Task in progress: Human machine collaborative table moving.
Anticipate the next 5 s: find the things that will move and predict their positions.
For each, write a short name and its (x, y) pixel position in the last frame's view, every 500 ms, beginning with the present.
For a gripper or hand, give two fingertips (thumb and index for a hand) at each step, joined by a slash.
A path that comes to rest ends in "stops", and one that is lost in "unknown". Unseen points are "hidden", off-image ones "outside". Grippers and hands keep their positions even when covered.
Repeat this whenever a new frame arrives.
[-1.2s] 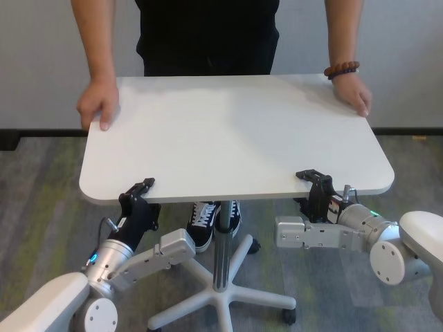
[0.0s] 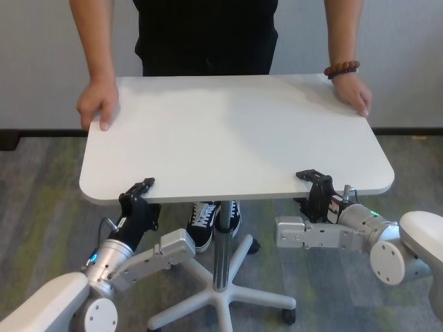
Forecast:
white wheeled table: (233, 152) (230, 153) (225, 151) stops
left gripper: (152, 180)/(155, 192) (150, 172)/(161, 199) (146, 167)/(162, 199) (138, 170)/(158, 204) (127, 175)/(151, 207) (122, 167)/(152, 201) (113, 156)/(150, 188) (109, 140)/(152, 169) (108, 138)/(152, 167) (108, 140)/(151, 169) (107, 143)/(150, 172)
right gripper: (297, 174)/(292, 190) (296, 175)/(292, 204) (297, 175)/(294, 211) (294, 180)/(292, 219) (289, 178)/(283, 218) (294, 157)/(273, 198) (295, 143)/(267, 182) (297, 127)/(266, 166) (293, 125)/(262, 165) (288, 127)/(258, 167) (282, 129)/(254, 170)
hand on the left: (104, 128)/(86, 129) (102, 129)/(84, 131) (96, 128)/(79, 130) (93, 128)/(75, 129) (93, 128)/(75, 129) (94, 128)/(77, 130) (98, 127)/(80, 129) stops
hand on the right: (365, 114)/(369, 111) (363, 114)/(367, 111) (357, 112)/(361, 108) (352, 110)/(357, 107) (352, 110)/(356, 106) (353, 109)/(357, 106) (355, 110)/(359, 106) stops

